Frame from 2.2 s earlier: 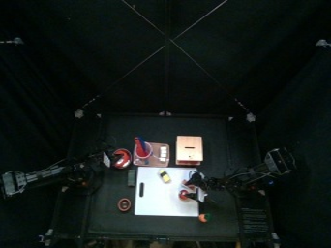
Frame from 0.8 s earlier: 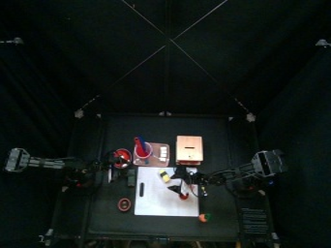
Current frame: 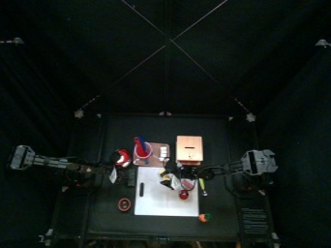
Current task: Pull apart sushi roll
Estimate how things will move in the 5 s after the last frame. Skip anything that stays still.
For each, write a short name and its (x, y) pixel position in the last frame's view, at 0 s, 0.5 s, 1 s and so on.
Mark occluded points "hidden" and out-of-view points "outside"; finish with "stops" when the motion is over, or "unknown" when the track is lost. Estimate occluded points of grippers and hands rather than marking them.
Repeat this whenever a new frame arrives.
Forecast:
dark green sushi roll piece: (131, 183) (131, 183) (131, 183) (131, 183) hidden hidden hidden hidden hidden hidden (140, 174)
robot's left gripper: (129, 174) (129, 168) (131, 156) (126, 157) (125, 169) (131, 178) (133, 180) (134, 182) (133, 182) (133, 181) (133, 179)

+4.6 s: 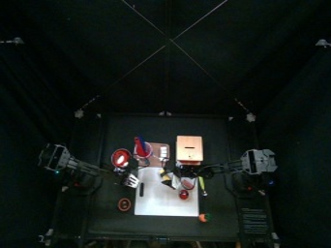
dark green sushi roll piece: (131, 175) (134, 178) (142, 186) (146, 189) (148, 187) (149, 187) stops
dark green sushi roll piece: hidden (140, 174) (148, 183) (153, 187) (156, 185) (157, 185) stops
robot's left gripper: (133, 180) (134, 181) (141, 189) (144, 191) (147, 187) stops
robot's right gripper: (165, 177) (164, 183) (161, 181) (164, 181) (162, 187) (160, 185) stops

